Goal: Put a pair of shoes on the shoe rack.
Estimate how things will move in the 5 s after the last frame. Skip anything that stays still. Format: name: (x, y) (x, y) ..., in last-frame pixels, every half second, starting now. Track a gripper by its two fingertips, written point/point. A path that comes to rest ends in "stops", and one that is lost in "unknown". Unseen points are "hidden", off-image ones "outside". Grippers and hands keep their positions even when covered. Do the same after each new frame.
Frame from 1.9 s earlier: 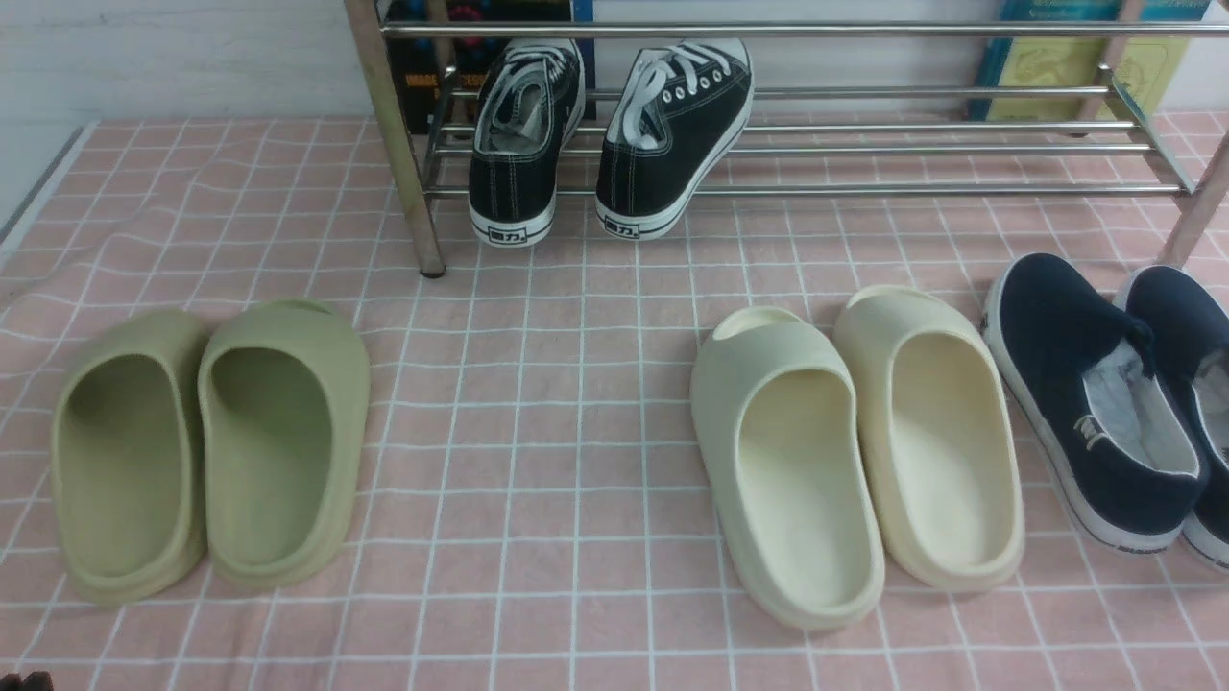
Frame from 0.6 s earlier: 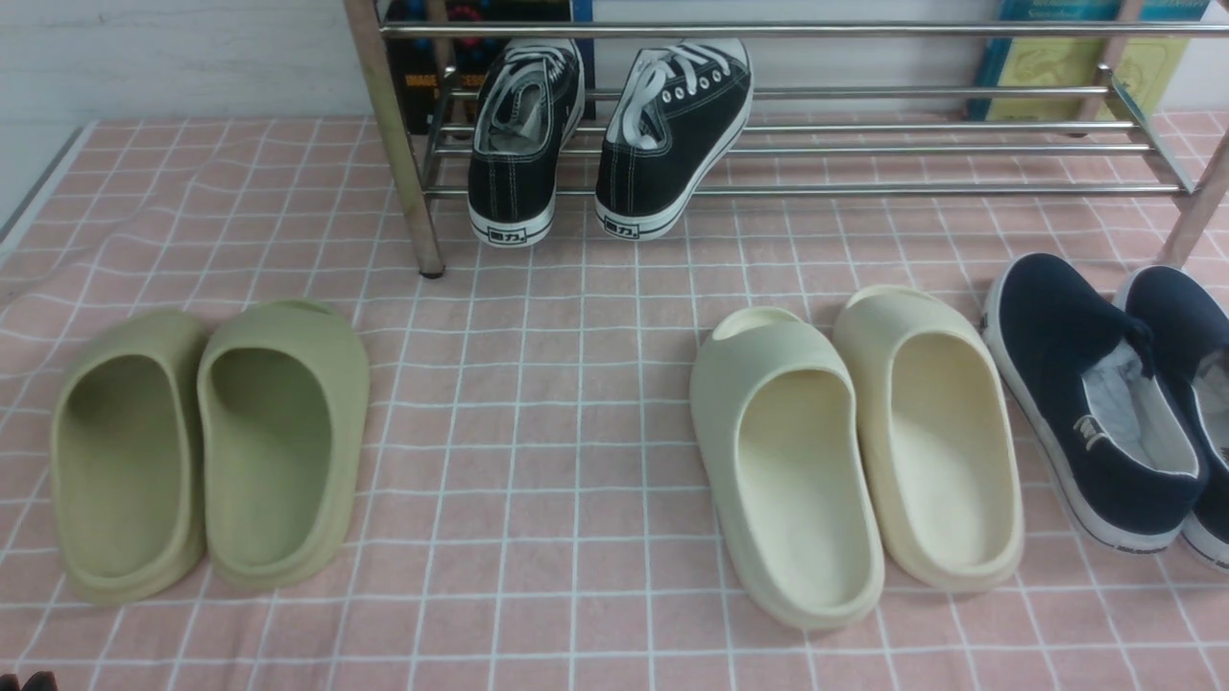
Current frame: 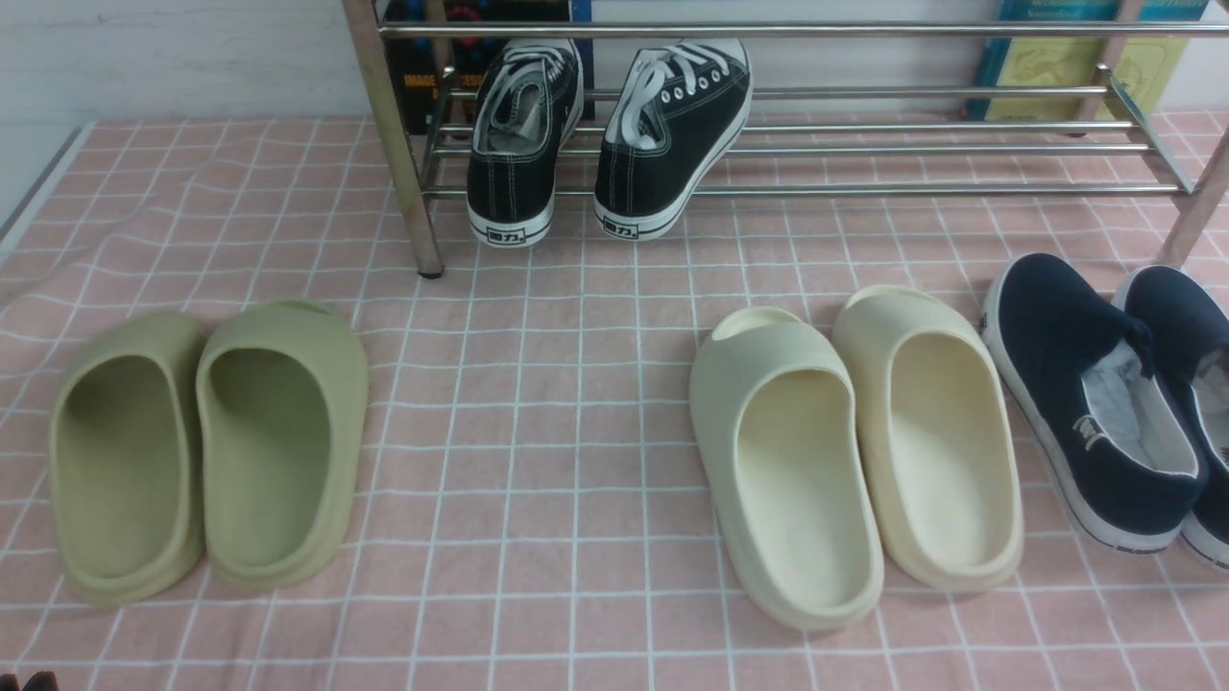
navy slip-on shoe: (1095, 403) (1095, 403) (1095, 403) (1095, 403) (1095, 403) (1094, 401) (1104, 323) (1048, 202) (972, 141) (948, 134) (945, 144)
right gripper: outside outside outside outside outside (1091, 459)/(1136, 444) (1101, 394)/(1140, 379) (1038, 265)/(1072, 251) (955, 197)/(987, 182) (931, 162)/(979, 149) (1018, 162)/(1070, 150)

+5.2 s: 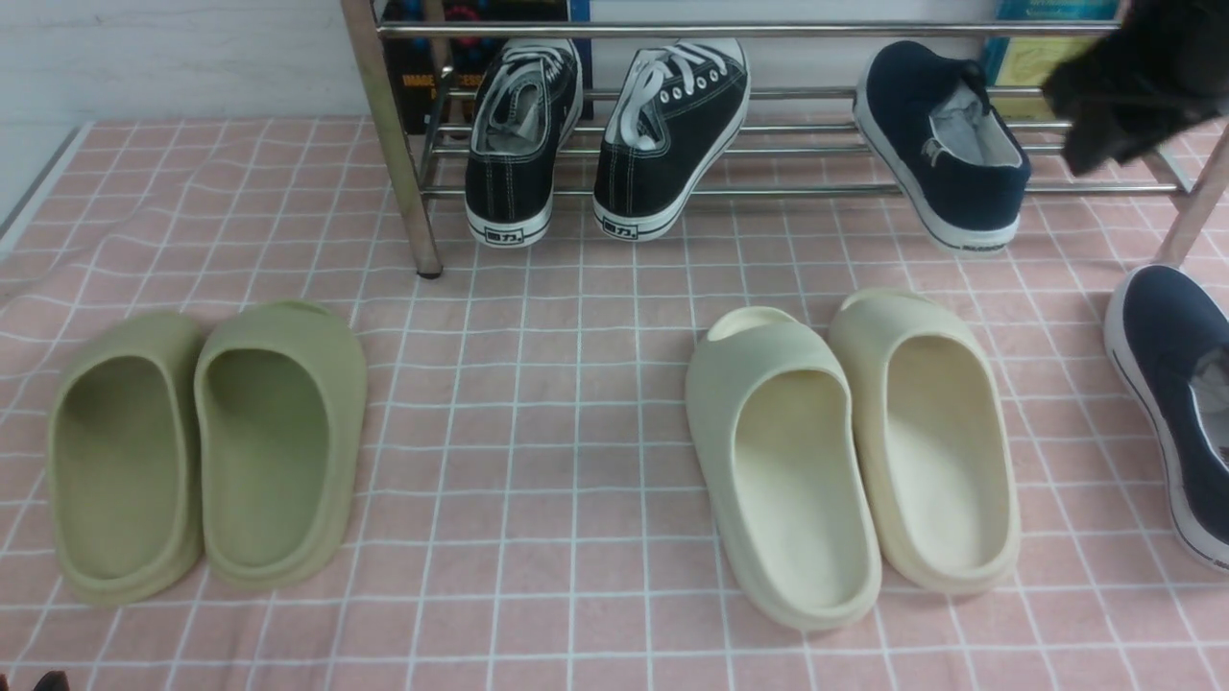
navy slip-on shoe: (1202, 413) (1202, 413) (1200, 372) (1158, 268) (1093, 157) (1049, 124) stops
right gripper: (1077, 169)/(1125, 157) (1146, 394)/(1193, 381) (1193, 438)/(1224, 424) (1158, 328)/(1184, 313) (1083, 214)/(1115, 197) (1035, 173)/(1072, 159) (1063, 147)/(1120, 134) (1141, 138)/(1185, 127) outside outside outside

